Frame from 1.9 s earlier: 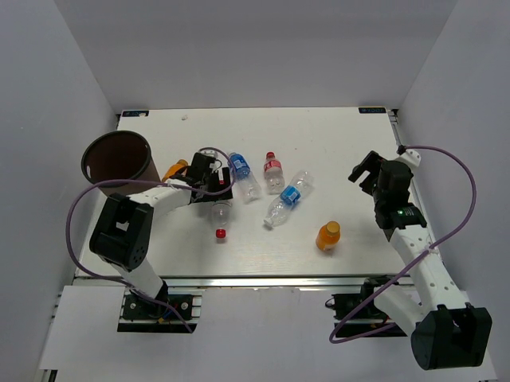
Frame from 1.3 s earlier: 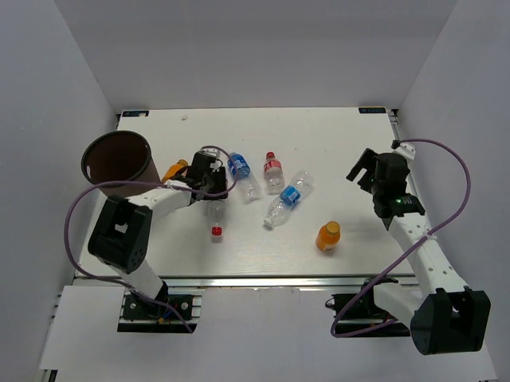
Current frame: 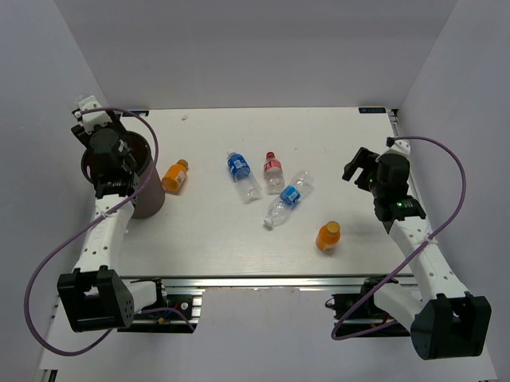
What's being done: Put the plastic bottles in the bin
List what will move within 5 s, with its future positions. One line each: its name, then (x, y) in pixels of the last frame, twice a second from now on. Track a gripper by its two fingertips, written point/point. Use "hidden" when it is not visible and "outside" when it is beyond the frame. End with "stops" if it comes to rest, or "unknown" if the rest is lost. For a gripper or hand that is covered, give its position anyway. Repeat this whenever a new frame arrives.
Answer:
orange juice bottle: (175, 176) (175, 176) (175, 176) (175, 176) (180, 170) (145, 125) hidden hidden hidden hidden hidden
dark-blue-label water bottle: (243, 176) (243, 176) (243, 176) (243, 176) (243, 176) (243, 176) (243, 176) (243, 176) (243, 176) (242, 175) (219, 158)
robot's left gripper: (87, 127)/(106, 117) (96, 111)/(126, 99) (174, 137)/(199, 140) (169, 162)/(191, 167) (173, 170)/(190, 173) (151, 105)/(175, 104) (97, 133)/(116, 119) (94, 136)/(119, 117) (194, 140)/(220, 133) (228, 171)/(251, 165) (224, 156)/(239, 153)

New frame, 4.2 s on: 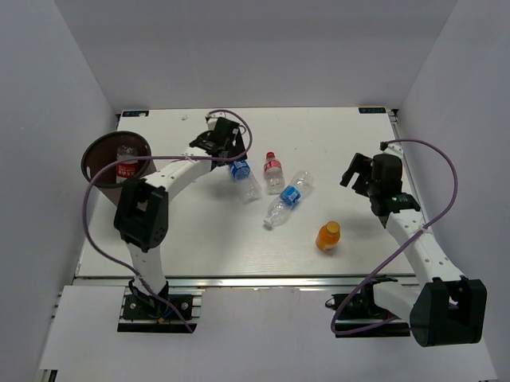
dark-blue-label water bottle: (243, 176) (242, 175) (176, 129) (119, 132) (107, 158) (108, 165) stops
orange juice bottle: (328, 236) (328, 236) (328, 236) (328, 236) (328, 236) (328, 236) (328, 236) (328, 236) (301, 218) (287, 210) (262, 175)
robot's left gripper: (215, 161)/(239, 155) (232, 173)/(249, 168) (191, 124)/(208, 120) (86, 130)/(101, 116) (84, 158)/(104, 135) (157, 117)/(184, 110) (209, 164)/(233, 163) (216, 161)/(238, 164) (272, 200)/(277, 226) (290, 201)/(293, 226) (280, 183)/(290, 201)
robot's right gripper: (345, 175)/(368, 184) (345, 173)/(369, 182) (345, 172)/(369, 180) (344, 170)/(368, 178) (342, 170)/(365, 177) (317, 195)/(343, 195) (318, 219)/(342, 219) (324, 226)/(337, 227) (300, 205)/(311, 203) (281, 207)/(289, 202) (282, 191)/(302, 181)

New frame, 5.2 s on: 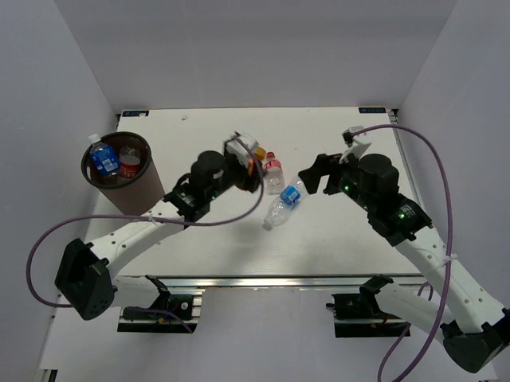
orange juice bottle: (253, 162) hidden hidden (139, 166) hidden (139, 167) (139, 167) (139, 167) (139, 167) hidden (139, 164)
light-blue-label water bottle: (288, 200) (288, 199) (288, 199) (288, 199) (289, 199) (301, 207) (296, 190) (290, 182) (225, 143) (126, 106) (104, 137)
robot's left gripper: (251, 158)/(268, 171) (111, 127)/(132, 114) (100, 152)/(123, 133) (110, 147)/(134, 128) (162, 143)/(186, 137) (231, 162)/(250, 165) (285, 190)/(297, 197) (295, 191)/(298, 193) (224, 140)/(234, 140) (106, 116)/(120, 111) (99, 143)/(111, 137)
robot's right gripper: (299, 172)/(323, 167) (329, 170)/(353, 177) (320, 178)/(343, 183) (305, 174)/(327, 182) (291, 181)/(312, 190) (302, 187)/(318, 195) (293, 166)/(310, 170) (289, 164)/(306, 168) (325, 145)/(348, 155) (321, 153)/(346, 160) (323, 154)/(347, 161)

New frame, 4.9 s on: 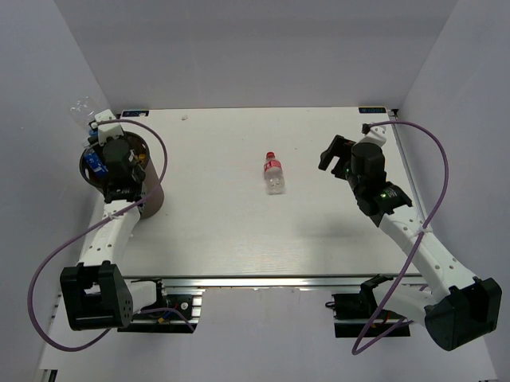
light-blue-label water bottle: (102, 134) (116, 156) hidden hidden (122, 162) (122, 162) (122, 162) (122, 162) hidden hidden hidden
small red-label bottle: (273, 174) (273, 174) (273, 174) (273, 174) (272, 175) (267, 178) (259, 183) (239, 157) hidden hidden hidden
robot's left gripper: (99, 141)/(111, 135) (100, 152)/(127, 138) (98, 138)/(125, 123) (177, 140)/(202, 134) (180, 148)/(204, 142) (226, 163)/(245, 160) (246, 163)/(254, 163) (223, 135)/(233, 135) (92, 101)/(104, 93) (90, 125)/(101, 118) (105, 131)/(114, 125)
robot's right gripper: (323, 154)/(347, 161) (322, 154)/(347, 161) (304, 163)/(329, 167) (263, 166)/(286, 167) (268, 174)/(280, 174) (253, 188)/(263, 180) (249, 192)/(256, 183) (254, 182)/(270, 170) (277, 171)/(299, 167) (280, 171)/(303, 168) (282, 174)/(305, 171)

